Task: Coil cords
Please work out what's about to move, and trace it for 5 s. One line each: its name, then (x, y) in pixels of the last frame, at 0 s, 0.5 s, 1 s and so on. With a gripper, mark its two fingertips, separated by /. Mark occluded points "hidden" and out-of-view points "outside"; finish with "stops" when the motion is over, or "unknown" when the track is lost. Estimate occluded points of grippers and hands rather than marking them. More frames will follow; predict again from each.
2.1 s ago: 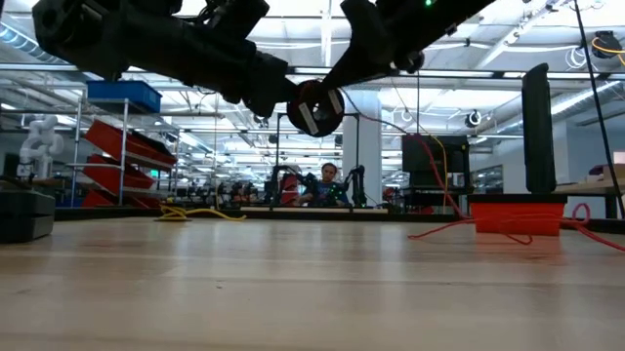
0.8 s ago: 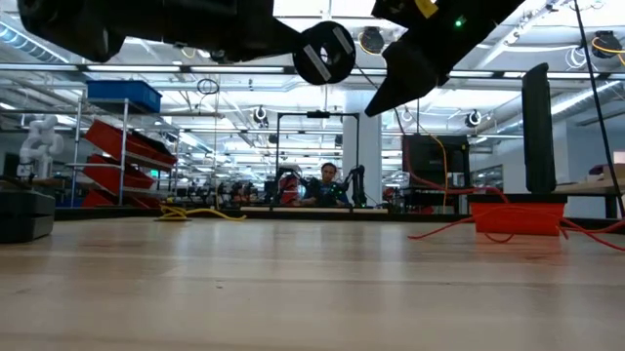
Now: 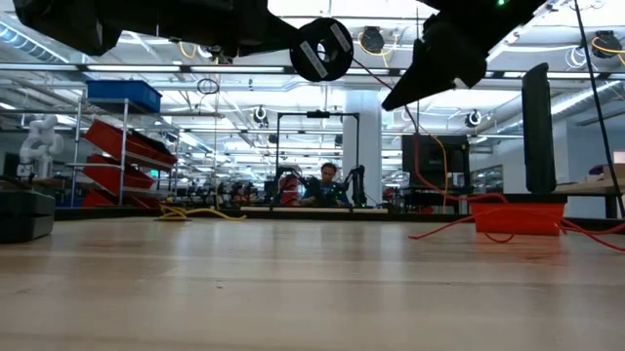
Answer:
black spool: (322, 50) (323, 50) (326, 45) (327, 56) (323, 73) (319, 82) (321, 77) stops
red cord: (493, 209) (493, 208) (491, 206) (482, 198) stops
robot's left gripper: (305, 38)/(305, 38) (305, 40)/(305, 40) (310, 32)/(310, 32) (310, 42)/(310, 42) (309, 64)/(309, 64) (305, 67)/(305, 67) (305, 59)/(305, 59) stops
robot's right gripper: (387, 106)/(388, 105) (401, 108)/(401, 106) (359, 114)/(359, 114) (319, 90)/(319, 90) (306, 69)/(306, 69) (346, 63)/(346, 63) (376, 86)/(376, 86) (399, 88)/(400, 90) (390, 120)/(393, 124) (382, 135)/(384, 135) (383, 134)/(383, 134)

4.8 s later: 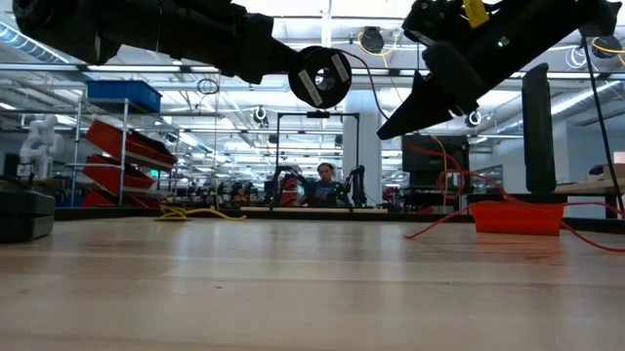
black spool: (320, 77) (327, 68) (329, 46) (329, 57) (322, 73) (313, 88) (313, 81) (311, 37) (301, 11) (291, 2) (287, 3)
red cord: (482, 193) (484, 194) (484, 196) (480, 204) (481, 212) (484, 221) (484, 222) (487, 223) (490, 223) (494, 224) (508, 220)
robot's left gripper: (306, 60)/(306, 60) (311, 52)/(311, 52) (311, 46)/(311, 46) (314, 44)/(314, 44) (313, 65)/(313, 65) (303, 73)/(303, 73) (302, 61)/(302, 61) (297, 19)/(297, 19) outside outside outside
robot's right gripper: (382, 135)/(382, 135) (375, 136)/(375, 136) (365, 137)/(365, 137) (315, 127)/(315, 127) (300, 97)/(300, 97) (309, 89)/(309, 89) (353, 88)/(353, 88) (362, 109)/(364, 109) (363, 126)/(364, 125) (398, 156)/(398, 155) (490, 217)/(490, 217)

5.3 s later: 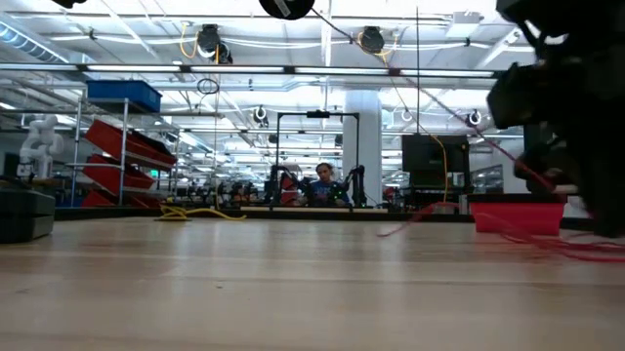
black spool: (287, 4) (286, 5) (286, 5) (286, 5) (289, 4) (289, 4) (289, 4) (290, 5) (292, 4) (294, 4) (301, 10)
red cord: (522, 213) (513, 107) (516, 157) (522, 207) (522, 207) (522, 207) (522, 207) (522, 208) (522, 207) (522, 207) (520, 214)
robot's right gripper: (615, 235)/(614, 235) outside (572, 10)/(554, 32) (389, 51)/(387, 61) (346, 78)/(349, 83) (338, 82)/(342, 87) (332, 76)/(335, 82) (330, 74)/(333, 80) (327, 61)/(329, 69) (324, 85)/(326, 88) (326, 82)/(326, 82)

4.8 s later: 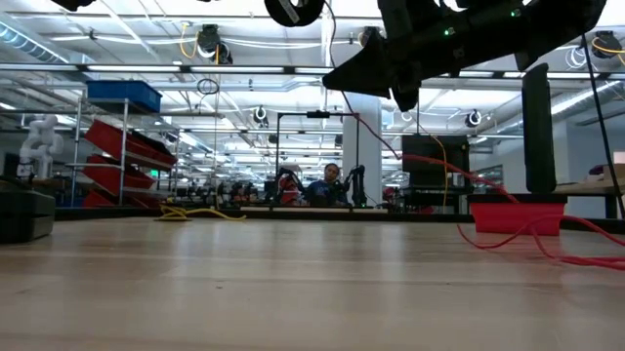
black spool: (295, 5) (310, 19) (311, 45) (298, 71) (303, 48) (307, 21) (308, 10) stops
red cord: (522, 209) (516, 223) (511, 232) (522, 233) (522, 232) (525, 226) (524, 223) (520, 225) (516, 226) (516, 226) (511, 225)
robot's left gripper: outside (296, 4)/(296, 4) (300, 33)/(300, 33) (287, 53)/(287, 53) (290, 34)/(290, 34) (293, 3)/(293, 3) stops
robot's right gripper: (326, 82)/(326, 82) (297, 91)/(297, 91) (277, 80)/(277, 80) (305, 59)/(305, 59) (333, 74)/(333, 74) (331, 73)/(332, 73) (336, 66)/(338, 67) (355, 74)/(357, 74) (349, 88)/(351, 88) (355, 93)/(356, 93) (358, 97)/(360, 97)

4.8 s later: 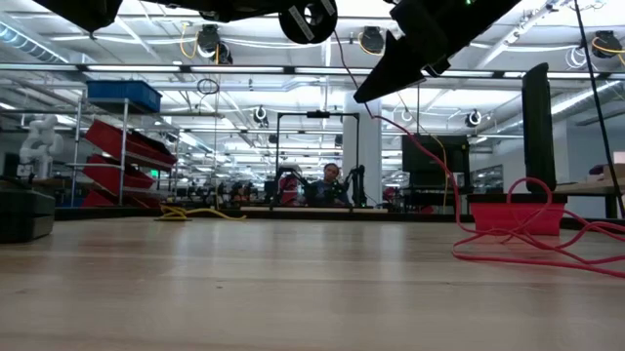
black spool: (308, 15) (311, 13) (313, 21) (312, 42) (306, 68) (298, 90) (310, 54) stops
red cord: (516, 226) (503, 223) (480, 220) (462, 215) (458, 215) (458, 218) (469, 222) stops
robot's left gripper: (293, 2)/(293, 2) outside (299, 10)/(299, 10) (300, 26)/(300, 26) (296, 54)/(296, 54) (288, 73)/(288, 73) (296, 39)/(296, 39) stops
robot's right gripper: (359, 98)/(361, 98) (356, 95)/(356, 95) (302, 105)/(302, 105) (293, 87)/(293, 87) (288, 74)/(288, 74) (322, 69)/(322, 69) (351, 88)/(351, 88) (354, 100)/(354, 100) (398, 122)/(400, 122) (387, 108)/(389, 110) (382, 118)/(384, 119)

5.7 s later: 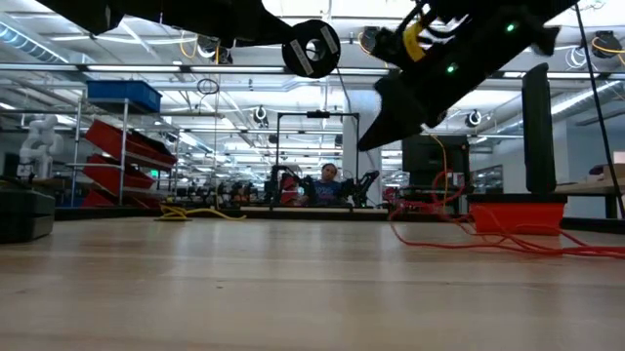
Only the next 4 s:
black spool: (311, 49) (313, 61) (313, 91) (314, 100) (313, 75) (312, 57) stops
red cord: (467, 225) (448, 230) (422, 228) (411, 225) stops
robot's left gripper: (298, 35)/(298, 35) (304, 40)/(304, 40) (307, 73)/(307, 73) (301, 87)/(301, 87) (304, 51)/(304, 51) (300, 42)/(300, 42) stops
robot's right gripper: (362, 148)/(362, 148) (304, 144)/(304, 144) (284, 103)/(284, 103) (334, 83)/(334, 83) (366, 115)/(366, 115) (363, 110)/(363, 110) (350, 88)/(352, 93) (341, 131)/(344, 131) (348, 119)/(350, 119)

